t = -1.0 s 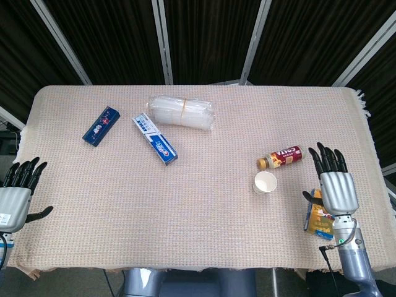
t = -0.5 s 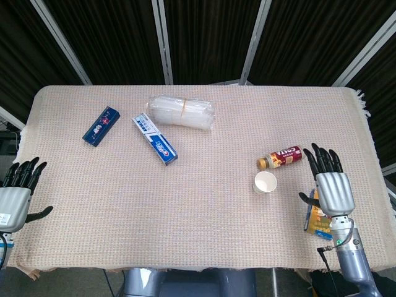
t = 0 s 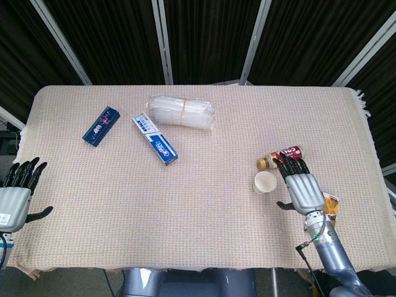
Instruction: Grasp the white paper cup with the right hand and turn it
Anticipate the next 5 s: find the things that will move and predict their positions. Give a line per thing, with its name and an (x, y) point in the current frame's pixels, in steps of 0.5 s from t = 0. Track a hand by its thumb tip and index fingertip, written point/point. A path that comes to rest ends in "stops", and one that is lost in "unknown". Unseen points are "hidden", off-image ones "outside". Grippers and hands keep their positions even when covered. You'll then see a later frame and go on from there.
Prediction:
white paper cup: (265, 183) (265, 183) (264, 184) (258, 185) (247, 188) (251, 187) (256, 182) (257, 184) (257, 186) (249, 186) (243, 185)
right robot hand: (277, 202)/(273, 158) (264, 200)/(260, 165) (261, 197)/(258, 171) (256, 194)/(255, 176) (246, 197)/(247, 178) (254, 196)/(253, 177) (259, 198)/(257, 168) (256, 196)/(254, 172) (254, 196)/(252, 178) (244, 194)/(246, 179) (237, 191)/(243, 177)

